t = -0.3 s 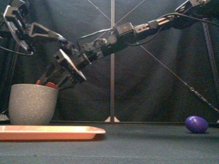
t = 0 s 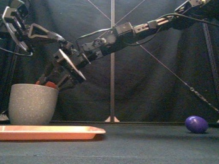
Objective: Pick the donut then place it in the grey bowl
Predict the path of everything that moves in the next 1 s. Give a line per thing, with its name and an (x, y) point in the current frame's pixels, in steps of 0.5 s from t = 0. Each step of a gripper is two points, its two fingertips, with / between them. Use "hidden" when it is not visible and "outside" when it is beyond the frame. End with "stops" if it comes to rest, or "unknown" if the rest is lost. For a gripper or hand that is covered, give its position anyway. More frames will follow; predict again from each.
grey speckled bowl: (33, 104) (29, 104) (25, 103)
left gripper: (73, 46)/(69, 51) (71, 42)/(68, 51) (70, 39)/(68, 50)
right gripper: (39, 87)/(51, 93) (36, 86)/(49, 92) (34, 84)/(47, 92)

